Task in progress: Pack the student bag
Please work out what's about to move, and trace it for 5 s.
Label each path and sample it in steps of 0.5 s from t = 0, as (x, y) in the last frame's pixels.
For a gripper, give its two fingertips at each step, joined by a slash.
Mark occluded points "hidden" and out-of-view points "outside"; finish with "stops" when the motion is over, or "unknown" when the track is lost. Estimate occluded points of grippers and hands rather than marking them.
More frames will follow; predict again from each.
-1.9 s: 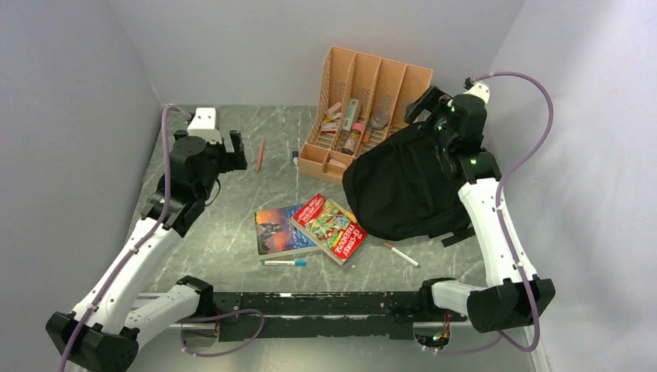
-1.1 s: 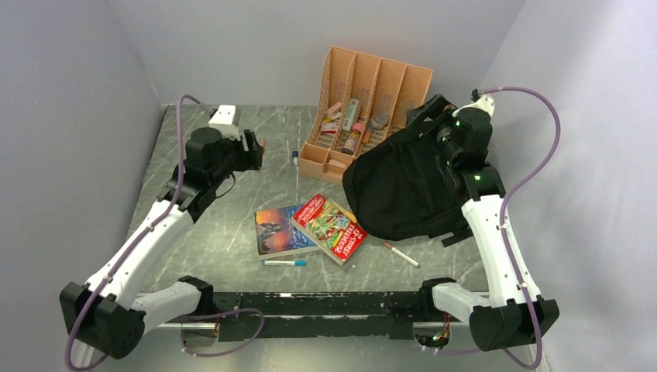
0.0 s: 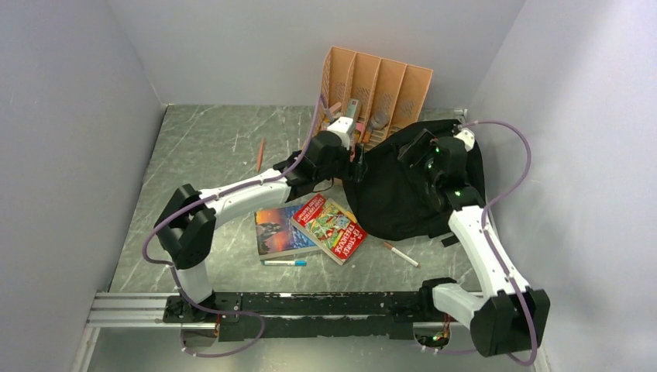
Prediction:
robot's left gripper: (346, 161)/(367, 167) (345, 151)/(365, 157) (355, 141)/(373, 147) (366, 148)/(385, 153) (376, 150)/(395, 156) (361, 125)/(382, 136) (364, 145)/(383, 149) (389, 160)/(403, 159) (395, 164)/(406, 162) (397, 154)/(406, 152) (400, 150)/(400, 150)
robot's right gripper: (403, 148)/(426, 164) (397, 133)/(415, 149) (396, 131)/(410, 149) (399, 134)/(407, 146) (402, 136)/(403, 138) (406, 132)/(407, 133) stops

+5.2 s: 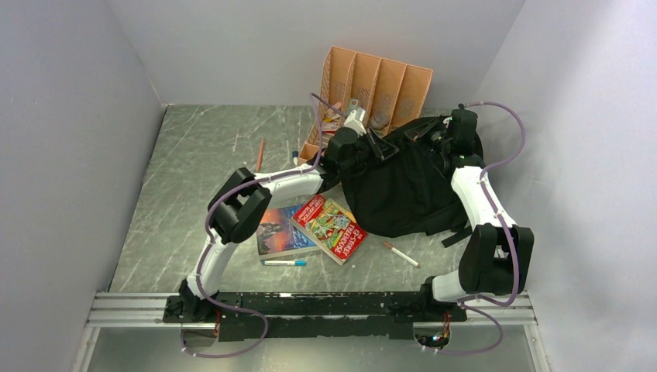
robot's left gripper: (399, 150)/(399, 150) (379, 151)/(379, 151) (361, 169)/(361, 169) (358, 198)/(358, 198) (365, 225)/(365, 225) (367, 234)/(367, 234) (363, 230)/(363, 230) (363, 232)/(368, 234) (342, 228)/(353, 234) (330, 214)/(343, 219) (343, 191)/(359, 197)
robot's right gripper: (407, 132)/(407, 133) (410, 132)/(411, 133) (413, 132)/(414, 133) (413, 132)/(414, 133) (413, 133)/(414, 133) (412, 130)/(417, 137) (399, 148)/(411, 158) (369, 201)/(381, 210) (362, 221)/(372, 229) (357, 225)/(364, 230) (359, 229)/(360, 229)

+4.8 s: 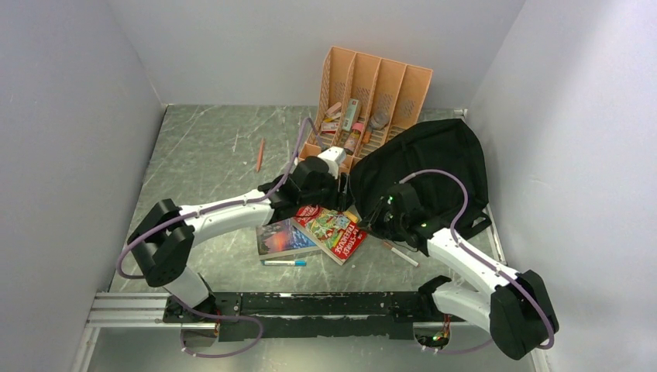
black backpack: (421, 180) (421, 180) (422, 180) (420, 178) (408, 167) (397, 158) (396, 161) (397, 174) stops
robot's left gripper: (341, 196)/(355, 201) (346, 192)/(365, 200) (365, 191)/(365, 191) (363, 165)/(363, 165) (349, 147)/(349, 148) (328, 142)/(328, 142) (320, 137)/(326, 139) (300, 163)/(322, 163) (321, 183)/(340, 184) (334, 186)/(334, 186) (331, 175)/(331, 175)
robot's right gripper: (358, 225)/(360, 227) (359, 228)/(359, 228) (360, 226)/(361, 226) (368, 225)/(369, 225) (377, 214)/(378, 214) (384, 211)/(384, 212) (378, 215)/(378, 215) (370, 223)/(370, 223) (369, 221)/(369, 221) (370, 220)/(370, 220) (377, 216)/(377, 216)

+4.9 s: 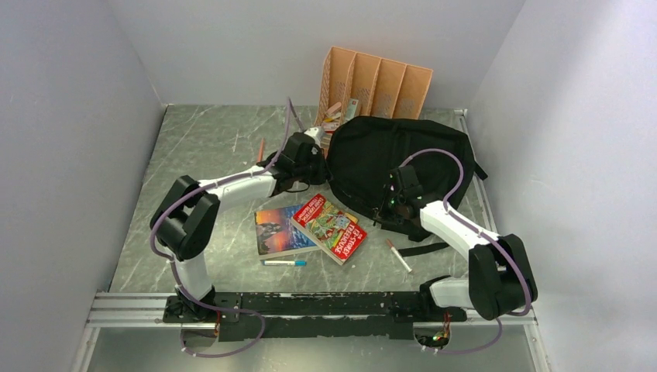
white marker with orange cap: (399, 256) (394, 257) (387, 258) stops
robot's left gripper: (331, 176)/(331, 176) (330, 170)/(330, 170) (324, 159)/(331, 160) (301, 148)/(313, 147) (270, 152)/(284, 150) (266, 155)/(279, 153) (266, 156)/(279, 154) (272, 154)/(293, 151) (316, 160)/(336, 163) (331, 148)/(344, 150) (336, 150)/(336, 150)
robot's right gripper: (377, 217)/(377, 217) (373, 217)/(373, 217) (373, 200)/(388, 205) (349, 168)/(366, 172) (316, 171)/(336, 173) (320, 171)/(335, 171) (331, 172)/(332, 172) (357, 173)/(357, 173) (377, 174)/(377, 174) (398, 184)/(398, 184) (411, 210)/(411, 210)

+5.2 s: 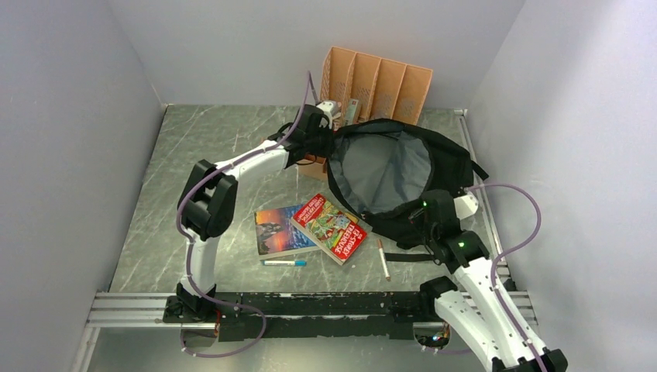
black backpack: (400, 178) (409, 185) (411, 188) (411, 190) (412, 190) (412, 190) (407, 161) (349, 130) (254, 113) (203, 136) (179, 167)
robot's left gripper: (337, 150)/(337, 150) (350, 154)/(350, 154) (354, 154)/(354, 154) (360, 154)/(360, 154) (362, 155)/(362, 155) (362, 155)/(362, 155) (358, 136)/(358, 136) (303, 95)/(303, 95) (216, 100)/(216, 100) (169, 147)/(169, 147) (165, 190)/(165, 190)
robot's right gripper: (415, 212)/(419, 217) (428, 177)/(439, 187) (389, 173)/(408, 183) (393, 174)/(419, 183) (400, 177)/(424, 183) (410, 180)/(415, 181) (427, 151)/(428, 151) (372, 94)/(372, 94) (267, 99)/(268, 99) (213, 117)/(213, 117) (192, 142)/(193, 141)

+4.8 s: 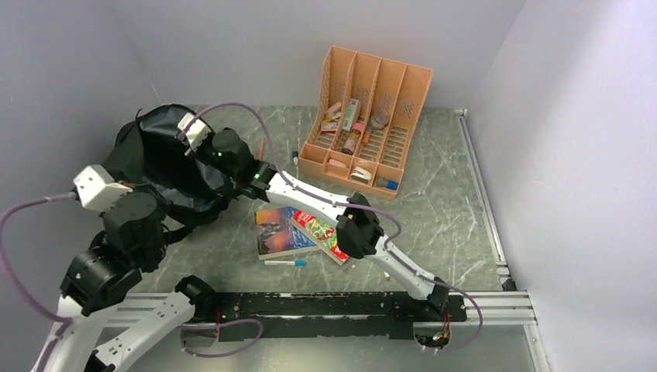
black backpack: (170, 166) (197, 169) (201, 169) (203, 174) (205, 180) stops
robot's left gripper: (152, 182)/(152, 182) (189, 205)/(189, 205) (203, 210)/(203, 210) (208, 220)/(208, 220) (212, 230)/(215, 228) (217, 236)/(240, 218) (242, 218)/(267, 205) (280, 212)/(306, 210) (293, 212)/(305, 213) (301, 213)/(302, 213) (304, 211)/(304, 211)
robot's right gripper: (190, 136)/(191, 136) (209, 130)/(209, 130) (215, 133)/(217, 131) (223, 151)/(231, 141) (261, 157)/(279, 151) (331, 209)/(352, 214) (342, 227)/(363, 238) (344, 243)/(365, 259) (345, 242)/(361, 263) (345, 236)/(354, 256) (344, 234)/(350, 249)

